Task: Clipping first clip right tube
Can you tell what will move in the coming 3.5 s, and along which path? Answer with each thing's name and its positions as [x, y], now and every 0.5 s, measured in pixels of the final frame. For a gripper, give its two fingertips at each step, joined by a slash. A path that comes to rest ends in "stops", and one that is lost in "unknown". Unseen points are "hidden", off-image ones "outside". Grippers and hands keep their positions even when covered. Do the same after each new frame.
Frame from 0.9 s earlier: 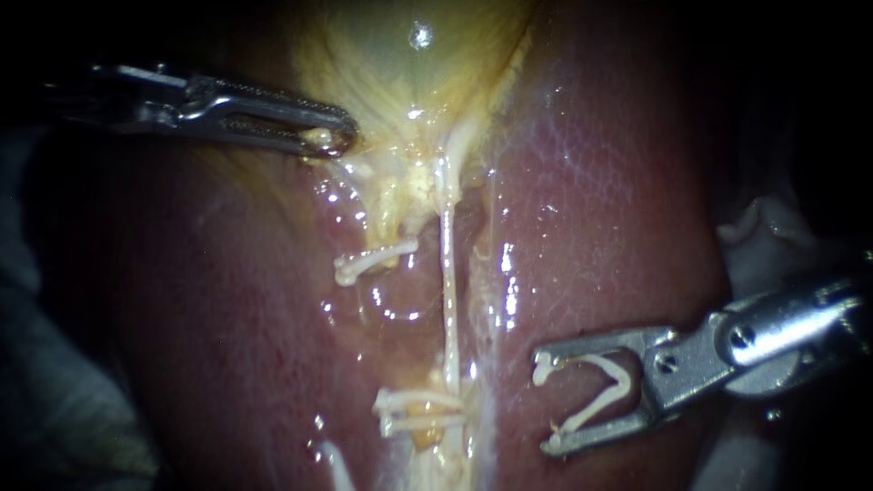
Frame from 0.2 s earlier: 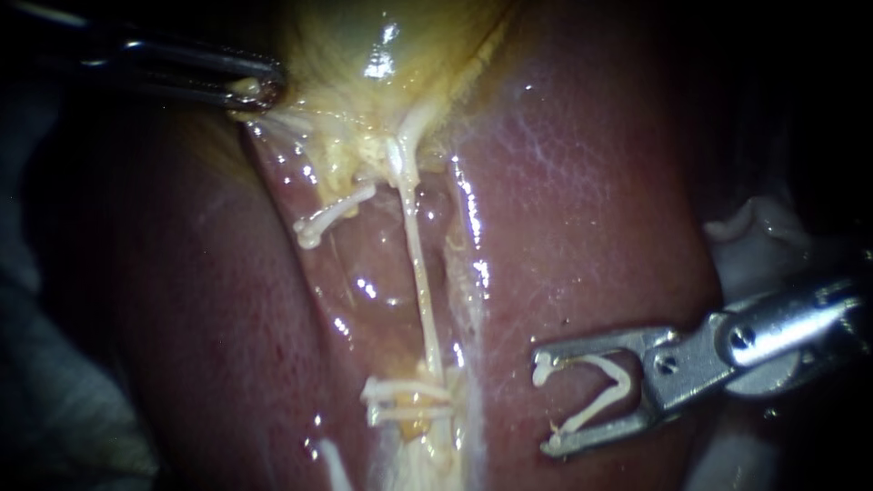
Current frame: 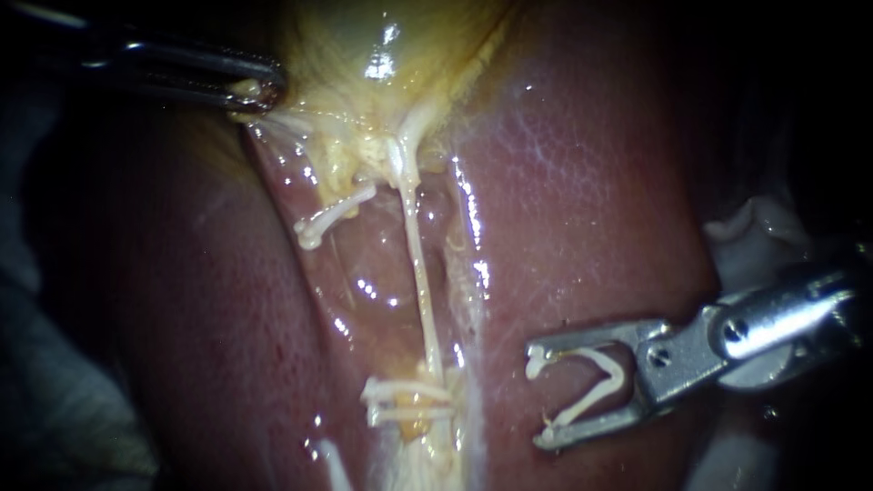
white surgical clip: [580, 390] [528, 353] [492, 325] [481, 308] [462, 316] [442, 331] [432, 344] [428, 356]
right gripper: [527, 348]/[536, 442] [481, 318]/[482, 404] [449, 294]/[445, 372] [440, 280]/[434, 350] [418, 288]/[415, 358] [392, 303]/[392, 375] [381, 324]/[381, 382] [379, 349]/[378, 382]

